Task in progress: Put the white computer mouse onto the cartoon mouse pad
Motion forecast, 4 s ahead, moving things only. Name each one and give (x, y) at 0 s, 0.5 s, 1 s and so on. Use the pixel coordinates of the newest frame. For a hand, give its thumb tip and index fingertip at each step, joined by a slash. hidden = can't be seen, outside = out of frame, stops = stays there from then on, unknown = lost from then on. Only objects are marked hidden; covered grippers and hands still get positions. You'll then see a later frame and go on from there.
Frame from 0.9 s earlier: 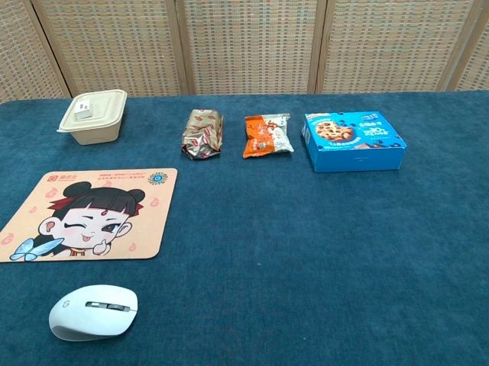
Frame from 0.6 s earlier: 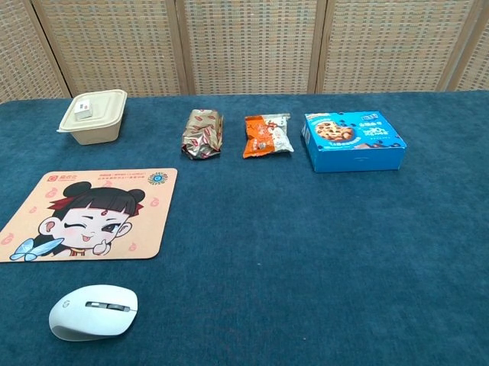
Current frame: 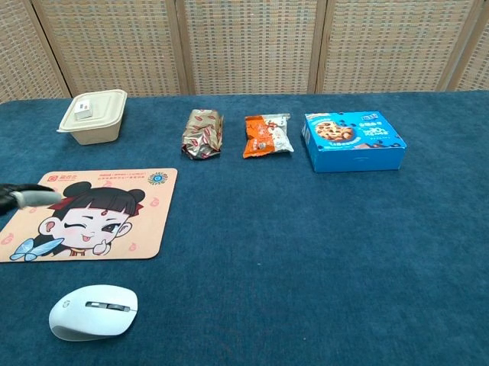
white computer mouse: (93, 313) (93, 313) (93, 313) (91, 309) (79, 244) (51, 199) (63, 192) (78, 199) (83, 209)
five-fingered robot hand: (0, 297)/(60, 197) (54, 337)/(129, 230) (79, 350)/(145, 262) (86, 345)/(130, 279) (80, 274)/(107, 220) (66, 213)/(69, 178) (83, 199)/(72, 173) (99, 205)/(84, 182) (107, 197)/(84, 155)

